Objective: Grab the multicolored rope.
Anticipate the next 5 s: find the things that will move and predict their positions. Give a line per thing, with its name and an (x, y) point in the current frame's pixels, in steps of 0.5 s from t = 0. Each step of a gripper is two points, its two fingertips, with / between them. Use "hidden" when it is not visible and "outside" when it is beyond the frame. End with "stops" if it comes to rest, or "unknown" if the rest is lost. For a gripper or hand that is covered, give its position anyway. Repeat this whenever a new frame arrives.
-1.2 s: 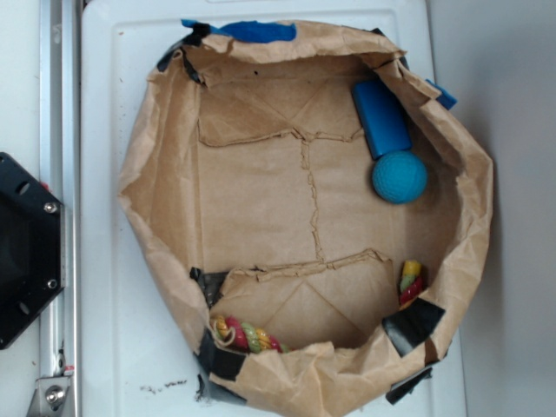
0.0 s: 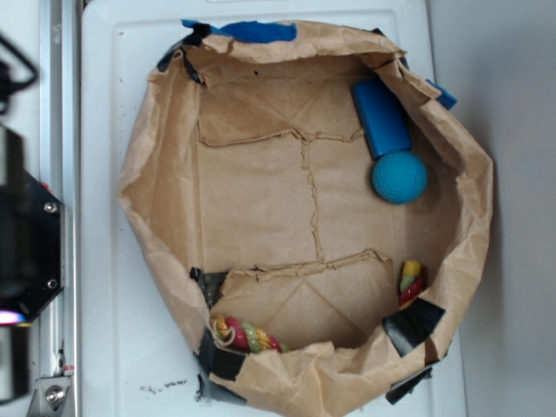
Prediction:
black robot gripper: outside outside (222, 204)/(295, 215) (241, 205)/(315, 213) (271, 211)/(343, 216) (299, 241)/(368, 246) (270, 288)/(337, 300) (267, 303)/(332, 315) (264, 317)/(328, 331) (253, 321)/(315, 336) (237, 318)/(297, 337)

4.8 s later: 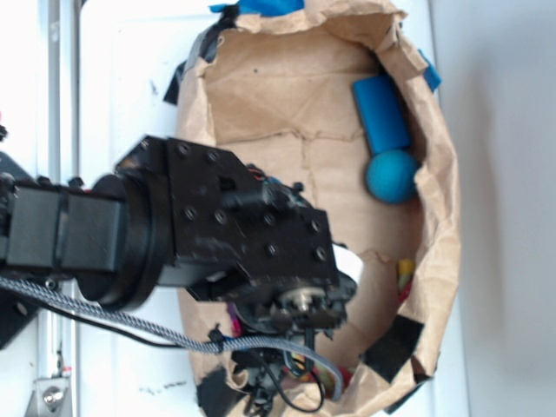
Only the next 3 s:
multicolored rope: (324, 342) (324, 342) (323, 343) (322, 344) (315, 340) (322, 300) (314, 235)
blue dimpled ball: (392, 176) (392, 177) (391, 178) (390, 179) (390, 177) (348, 182) (347, 179)
blue rectangular block: (381, 116) (381, 116) (381, 116) (381, 116) (381, 116) (368, 111) (365, 110)
black robot gripper: (243, 319)/(304, 335) (232, 320)/(288, 339) (237, 328)/(275, 344) (242, 335)/(263, 349) (224, 334)/(240, 348) (211, 271)/(227, 284) (240, 213)/(255, 223)

